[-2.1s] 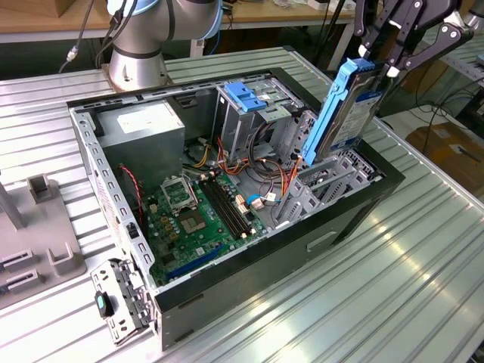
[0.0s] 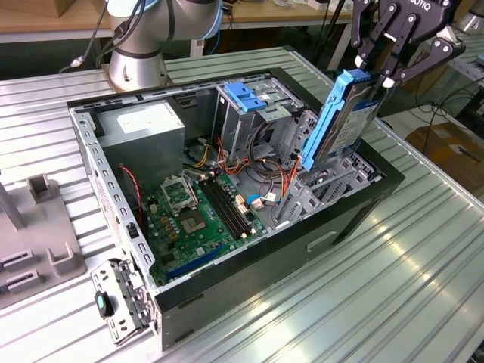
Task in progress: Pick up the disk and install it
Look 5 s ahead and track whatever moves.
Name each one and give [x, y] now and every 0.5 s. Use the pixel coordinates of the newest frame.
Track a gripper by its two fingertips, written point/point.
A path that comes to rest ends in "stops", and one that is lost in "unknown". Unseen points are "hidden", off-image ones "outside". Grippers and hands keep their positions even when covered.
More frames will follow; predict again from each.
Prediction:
hard disk in blue caddy: [344, 119] [342, 124] [341, 126] [340, 127] [340, 129] [339, 131] [339, 131] [339, 131] [339, 133] [339, 134] [337, 139]
gripper: [359, 86]/[373, 97] [358, 91]/[371, 101] [356, 94]/[370, 105] [356, 94]/[370, 105] [355, 97]/[369, 108] [355, 99]/[367, 110] [355, 99]/[367, 110] [355, 101]/[368, 112] [356, 103]/[368, 114] [355, 104]/[368, 115] [352, 109]/[365, 120]

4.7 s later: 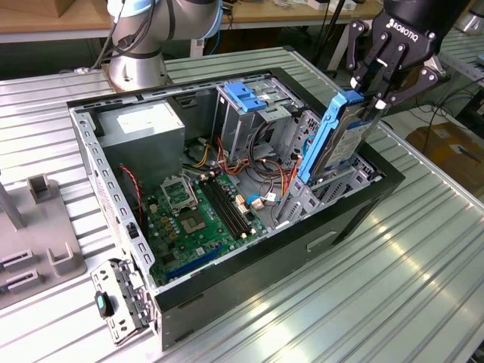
hard disk in blue caddy: [339, 135] [336, 142] [334, 146] [333, 148] [330, 154] [327, 160] [324, 166] [320, 174] [316, 182] [312, 190] [312, 192]
gripper: [354, 105]/[367, 116] [351, 112]/[363, 123] [349, 116]/[361, 127] [347, 119]/[359, 130] [344, 124]/[355, 135] [340, 131]/[351, 142] [336, 137]/[347, 148] [334, 141]/[345, 152] stops

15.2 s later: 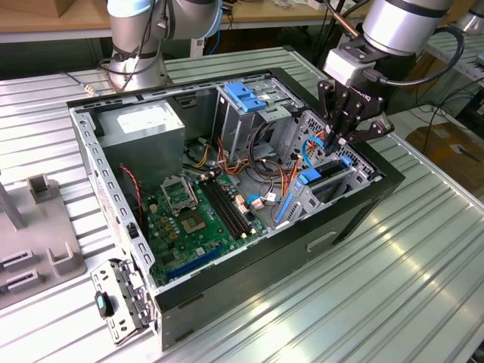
gripper: [331, 145]/[334, 147] [330, 146]/[333, 148] [330, 146]/[333, 148] [330, 147]/[332, 149] [330, 147]/[332, 149] [330, 148]/[333, 150] [332, 149]/[335, 152] [332, 149]/[335, 152] [333, 151]/[336, 153] [332, 155]/[335, 158] [331, 155]/[334, 157]

